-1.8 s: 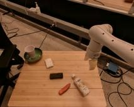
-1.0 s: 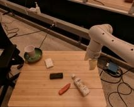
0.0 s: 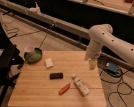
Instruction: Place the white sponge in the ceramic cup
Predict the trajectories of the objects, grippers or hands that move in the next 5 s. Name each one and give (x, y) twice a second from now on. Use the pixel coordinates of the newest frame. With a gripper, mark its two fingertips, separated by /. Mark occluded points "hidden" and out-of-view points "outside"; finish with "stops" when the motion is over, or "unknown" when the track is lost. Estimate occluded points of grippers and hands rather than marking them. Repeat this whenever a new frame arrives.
robot's right gripper: (91, 71)/(86, 61) (91, 71)/(86, 61) (84, 67)/(77, 57) (76, 66)/(69, 57) (70, 64)/(64, 55) (69, 64)/(63, 55) (72, 58)/(65, 50) (67, 59)/(60, 51) (61, 60)/(55, 52) (59, 62)/(54, 53) (59, 62)/(54, 54)

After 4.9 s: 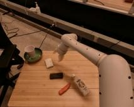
white sponge: (49, 63) (49, 63) (49, 63) (49, 63) (49, 63) (49, 63) (48, 63) (48, 62) (48, 57) (48, 53) (45, 47)
robot's right gripper: (59, 62)/(54, 54) (58, 64)/(53, 55) (53, 68)/(48, 60) (51, 69)/(48, 60) (51, 69)/(49, 60) (50, 69)/(49, 61) (49, 66)/(48, 63) (49, 64)/(49, 64) (49, 60)/(49, 59) (50, 55)/(49, 55) (47, 50)/(47, 49)

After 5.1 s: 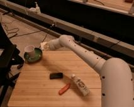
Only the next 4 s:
white sponge: (44, 46) (36, 45) (32, 46) (28, 47) (28, 47) (27, 47) (27, 48) (28, 50) (28, 49)
robot's right gripper: (45, 49)/(45, 48) (38, 49)/(37, 48) (32, 49)/(32, 49) (31, 50)/(31, 49) (31, 50)/(31, 49) (29, 50)/(29, 49) (30, 53)/(29, 49) (31, 57)/(28, 46) (33, 55)/(29, 45)

